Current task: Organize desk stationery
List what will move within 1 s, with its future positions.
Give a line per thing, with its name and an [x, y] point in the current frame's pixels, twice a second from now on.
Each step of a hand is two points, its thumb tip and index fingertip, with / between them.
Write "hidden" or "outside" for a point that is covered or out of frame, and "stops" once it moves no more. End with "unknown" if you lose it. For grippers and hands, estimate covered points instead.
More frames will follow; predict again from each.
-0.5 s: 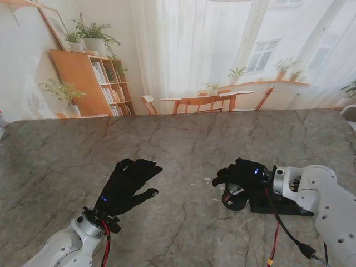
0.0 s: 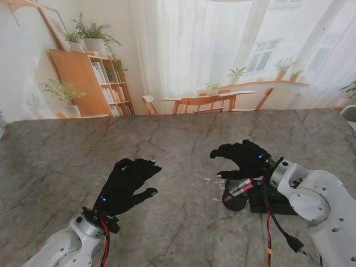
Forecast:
left black five-fingered robot hand: [156, 192]/[161, 169] [154, 185]/[158, 165] [142, 159]/[146, 144]
right black five-fingered robot hand: [218, 175]/[211, 156] [224, 150]/[224, 133] [238, 147]/[240, 137]

